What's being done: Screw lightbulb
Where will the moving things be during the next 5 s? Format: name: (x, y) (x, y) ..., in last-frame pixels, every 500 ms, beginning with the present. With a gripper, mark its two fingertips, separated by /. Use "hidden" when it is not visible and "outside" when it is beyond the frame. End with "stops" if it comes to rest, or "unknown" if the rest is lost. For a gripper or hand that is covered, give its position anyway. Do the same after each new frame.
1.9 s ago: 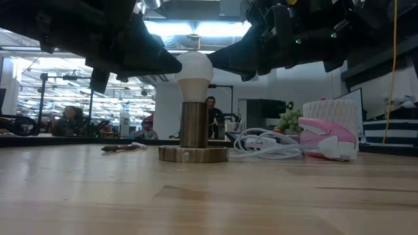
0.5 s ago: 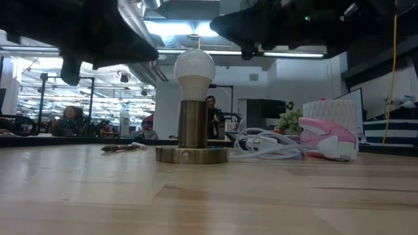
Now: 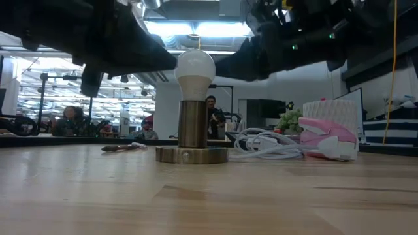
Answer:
robot's left gripper: (175, 62)/(175, 62) (180, 64)/(180, 64) (173, 67)/(173, 67) (163, 58)/(163, 58) (159, 25)/(159, 25) (171, 57)/(171, 57) (175, 61)/(175, 61) (175, 62)/(175, 62) (170, 70)/(170, 70) (167, 64)/(167, 64) (167, 51)/(167, 51)
robot's right gripper: (209, 68)/(209, 68) (210, 66)/(209, 67) (215, 61)/(214, 62) (214, 45)/(213, 47) (214, 46)/(214, 47) (214, 50)/(214, 51) (208, 65)/(208, 66) (210, 62)/(210, 64) (214, 55)/(213, 57) (210, 29)/(209, 31) (209, 55)/(209, 56)

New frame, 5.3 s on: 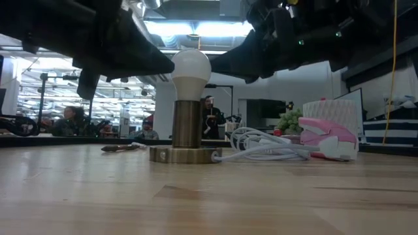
brass lamp base: (187, 136) (186, 136) (187, 136) (188, 136) (189, 136) (192, 136) (194, 136) stops
white power cord with switch: (268, 146) (266, 148) (273, 150) (280, 152) (287, 154) (267, 157) (247, 161) (235, 163) stops
robot's left gripper: (172, 66)/(172, 66) (170, 70)/(170, 70) (169, 72)/(169, 72) (159, 39)/(159, 39) (172, 60)/(172, 60) (176, 65)/(176, 65) (172, 65)/(172, 65) (168, 55)/(168, 55) (167, 35)/(167, 35) (184, 59)/(184, 59) (184, 63)/(184, 63)
robot's right gripper: (208, 65)/(208, 66) (210, 63)/(209, 65) (211, 29)/(210, 31) (210, 30)/(210, 32) (212, 57)/(212, 58) (208, 70)/(208, 71) (212, 70)/(211, 71) (211, 26)/(209, 29) outside (215, 52)/(215, 53) (210, 72)/(211, 73)

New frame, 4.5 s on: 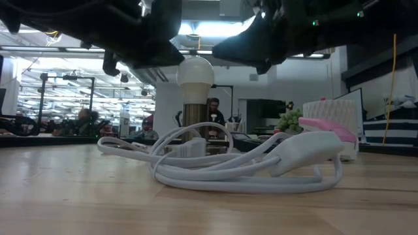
robot's left gripper: (184, 59)/(184, 59) (184, 63)/(184, 63) (184, 56)/(184, 56) (174, 54)/(174, 54) (183, 68)/(183, 68) (182, 70)/(182, 70) (180, 62)/(180, 62) (169, 56)/(169, 56) (181, 69)/(181, 69) (181, 69)/(181, 69) (178, 60)/(178, 60)
robot's right gripper: (215, 52)/(215, 53) (210, 72)/(211, 73) (210, 71)/(210, 72) (208, 50)/(208, 52) (219, 53)/(219, 55) (216, 67)/(216, 68) (215, 73)/(216, 74) (217, 45)/(218, 46) (220, 60)/(220, 61) (216, 73)/(216, 74) (213, 73)/(214, 74)

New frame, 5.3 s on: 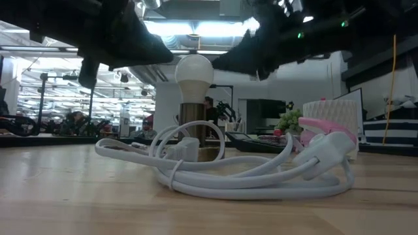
robot's left gripper: (172, 56)/(172, 56) (171, 60)/(171, 60) (184, 72)/(184, 72) (184, 69)/(184, 69) (179, 59)/(179, 59) (165, 48)/(165, 48) (176, 67)/(176, 67) (179, 69)/(179, 69) (175, 61)/(175, 61) (166, 56)/(166, 56) (178, 75)/(178, 75)
robot's right gripper: (213, 64)/(214, 65) (222, 34)/(222, 37) (215, 69)/(215, 70) (215, 76)/(216, 76) (214, 73)/(215, 74) (221, 34)/(221, 36) (211, 61)/(212, 62) (209, 67)/(210, 68) (209, 70)/(210, 71) (212, 30)/(212, 32) (214, 66)/(214, 67)

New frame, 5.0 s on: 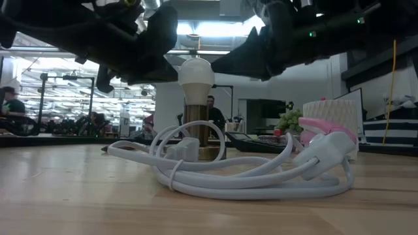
white light bulb: (197, 83) (195, 85) (192, 84) (190, 84) (193, 84) (190, 84) stops
brass lamp base: (195, 137) (195, 137) (191, 137) (188, 137) (190, 137) (188, 137) (185, 137) stops
robot's left gripper: (178, 75)/(178, 75) (179, 76)/(179, 76) (176, 70)/(176, 70) (159, 49)/(159, 49) (175, 70)/(175, 70) (177, 69)/(177, 69) (172, 62)/(172, 62) (157, 49)/(157, 49) (174, 76)/(174, 76) (175, 73)/(175, 73) (168, 65)/(168, 65)
robot's right gripper: (214, 66)/(214, 67) (211, 73)/(211, 74) (212, 76)/(213, 77) (211, 49)/(212, 50) (211, 65)/(211, 66) (210, 76)/(211, 76) (210, 72)/(211, 73) (215, 37)/(216, 39) (206, 76)/(207, 76) (206, 80)/(207, 80) (206, 75)/(208, 76)

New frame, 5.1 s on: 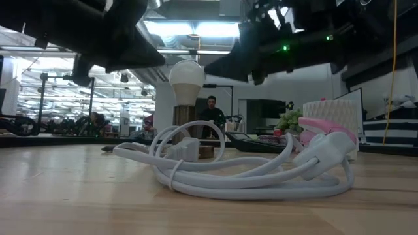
white light bulb: (187, 85) (187, 85) (190, 85) (191, 85) (192, 85) (193, 85) (195, 85) (210, 96) (233, 114) (255, 133) (260, 137)
brass lamp base: (184, 137) (184, 137) (187, 137) (189, 137) (191, 137) (191, 137) (191, 137) (186, 137) (179, 136) (172, 136) (170, 136)
white power cord with switch: (240, 167) (240, 167) (240, 167) (241, 167) (242, 167) (242, 167) (242, 167) (243, 166) (245, 164) (248, 162) (248, 162)
robot's left gripper: (164, 60)/(164, 60) (160, 57)/(160, 57) (176, 76)/(176, 76) (176, 77)/(176, 77) (177, 75)/(177, 75) (160, 50)/(160, 50) (174, 65)/(174, 65) (184, 69)/(184, 69) stops
robot's right gripper: (206, 68)/(207, 69) (209, 43)/(210, 44) (206, 75)/(207, 75) (207, 78)/(208, 79) (209, 81)/(211, 82) (211, 53)/(212, 54) (214, 48)/(215, 49) (209, 84)/(210, 84) (207, 76)/(208, 77) (207, 79)/(209, 80) (229, 56)/(228, 58)

